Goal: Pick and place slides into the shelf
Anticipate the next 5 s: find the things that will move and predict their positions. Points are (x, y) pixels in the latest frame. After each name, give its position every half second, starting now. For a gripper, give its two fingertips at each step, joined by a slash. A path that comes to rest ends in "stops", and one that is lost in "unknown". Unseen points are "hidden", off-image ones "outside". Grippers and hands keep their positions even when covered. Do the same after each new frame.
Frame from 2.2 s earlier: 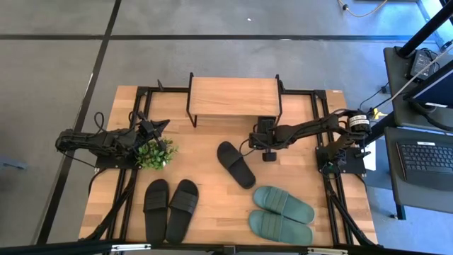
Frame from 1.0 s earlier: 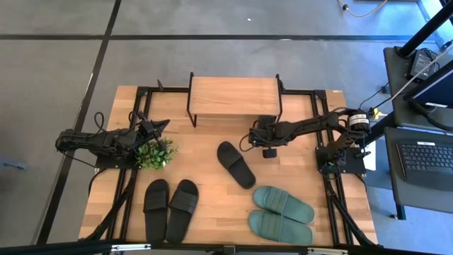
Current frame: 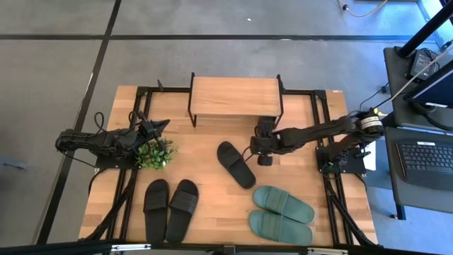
black slide sandal: (236, 164) (236, 164) (236, 164) (236, 164) (236, 164) (236, 164) (236, 164) (236, 164) (237, 163) (235, 160) (238, 150)
robot's right gripper: (258, 143)/(259, 138) (253, 140)/(255, 135) (255, 148)/(256, 145) (247, 152)/(247, 148) (245, 156)/(247, 144) (239, 161)/(239, 149) (236, 161)/(235, 151) (236, 157)/(235, 148) (235, 152)/(235, 152) (234, 151)/(234, 151) (241, 138)/(241, 138)

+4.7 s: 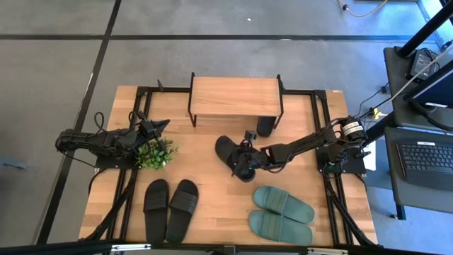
black slide sandal: (234, 158) (240, 146) (245, 141) (247, 140) stops
robot's right gripper: (234, 145)/(234, 145) (245, 134)/(245, 134) (253, 130)/(253, 130) (255, 130)/(255, 130) (258, 132)/(258, 132) (258, 133)/(258, 133) (256, 139)/(260, 134) (256, 141)/(261, 134) (250, 172)/(250, 162) (251, 183)/(250, 175) (249, 175)/(248, 166)

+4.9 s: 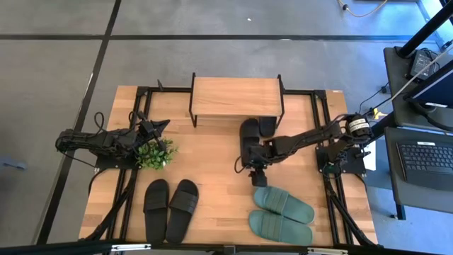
black slide sandal: (250, 142) (250, 131) (249, 123) (248, 120) (248, 117) stops
robot's right gripper: (249, 176)/(249, 167) (247, 162)/(248, 153) (249, 155)/(250, 147) (247, 150)/(248, 142) (247, 147)/(249, 139) (244, 146)/(246, 138) (252, 147)/(254, 138) (260, 164)/(262, 154) (275, 181)/(274, 171) (290, 199)/(287, 189) (287, 201)/(284, 192)

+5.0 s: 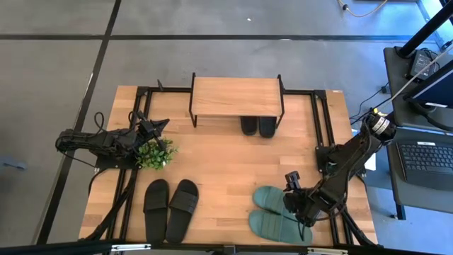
green slide sandal: (282, 203) (281, 202) (276, 196) (275, 196) (274, 196) (269, 192) (264, 189) (265, 164) (268, 123) (270, 92) (270, 93)
robot's right gripper: (287, 201)/(284, 192) (281, 198)/(278, 189) (271, 190)/(269, 182) (271, 190)/(268, 181) (270, 191)/(268, 182) (270, 188)/(269, 185) (267, 180)/(267, 180) (259, 160)/(259, 160) (272, 102)/(272, 102) (280, 84)/(280, 84) (275, 85)/(275, 85)

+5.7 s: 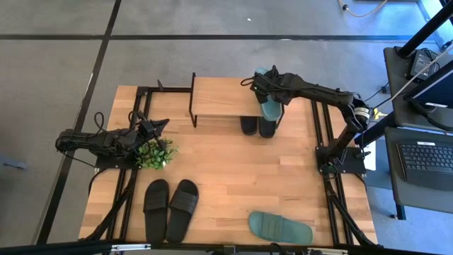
green slide sandal: (280, 228) (280, 228) (280, 228) (280, 228) (280, 228) (280, 228) (278, 227) (271, 225) (268, 224) stops
robot's right gripper: (278, 86)/(279, 86) (276, 88)/(281, 85) (271, 91)/(280, 86) (264, 155)/(267, 145) (283, 207)/(281, 195) (285, 220)/(281, 210) (279, 223)/(273, 213) (269, 216)/(264, 206) (264, 216)/(259, 208) stops

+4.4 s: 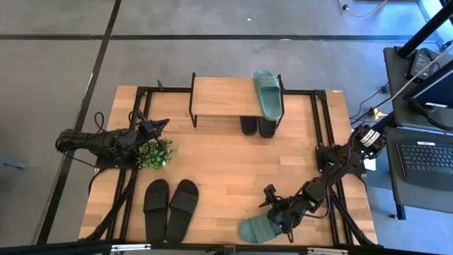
green slide sandal: (267, 225) (267, 225) (267, 224) (265, 222) (263, 218) (257, 198) (247, 132) (243, 89) (242, 86) (242, 89) (242, 93)
robot's right gripper: (264, 217)/(259, 208) (263, 217)/(259, 207) (263, 216)/(258, 207) (261, 212)/(260, 211) (259, 209)/(259, 209) (256, 196)/(256, 196) (252, 120)/(252, 120) (252, 72)/(252, 72) (250, 77)/(250, 77) (252, 83)/(252, 83) (252, 85)/(253, 85)

